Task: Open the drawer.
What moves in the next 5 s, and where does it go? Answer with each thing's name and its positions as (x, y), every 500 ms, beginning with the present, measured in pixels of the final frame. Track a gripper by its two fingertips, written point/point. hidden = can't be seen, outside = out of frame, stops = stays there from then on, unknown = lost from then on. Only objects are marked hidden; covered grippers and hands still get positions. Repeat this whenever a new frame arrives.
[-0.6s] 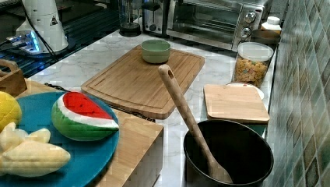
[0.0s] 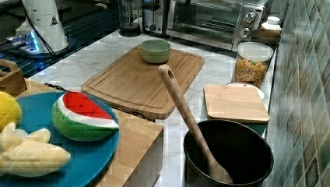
wooden drawer with black handle: (66, 141) (66, 141) (66, 141) (66, 141) (66, 141) (66, 141) (66, 141) (66, 141) (66, 141) (66, 140) (76, 131)
black robot gripper: outside outside (119, 53)/(142, 46) (112, 60)/(137, 53) (101, 72)/(128, 63) (94, 85)/(121, 77) (89, 98)/(116, 92) (86, 109)/(113, 105) (88, 109)/(118, 107) (89, 108)/(123, 109) (97, 99)/(133, 102)

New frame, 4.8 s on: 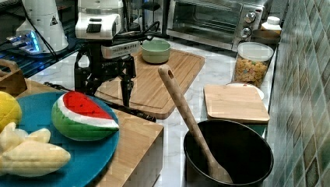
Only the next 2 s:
wooden drawer with black handle: (67, 139) (89, 119) (110, 98) (119, 90) (119, 90)
black robot gripper: (89, 105)/(127, 109) (110, 90)/(141, 93) (132, 75)/(155, 76) (141, 69)/(161, 70) (141, 69)/(161, 70)

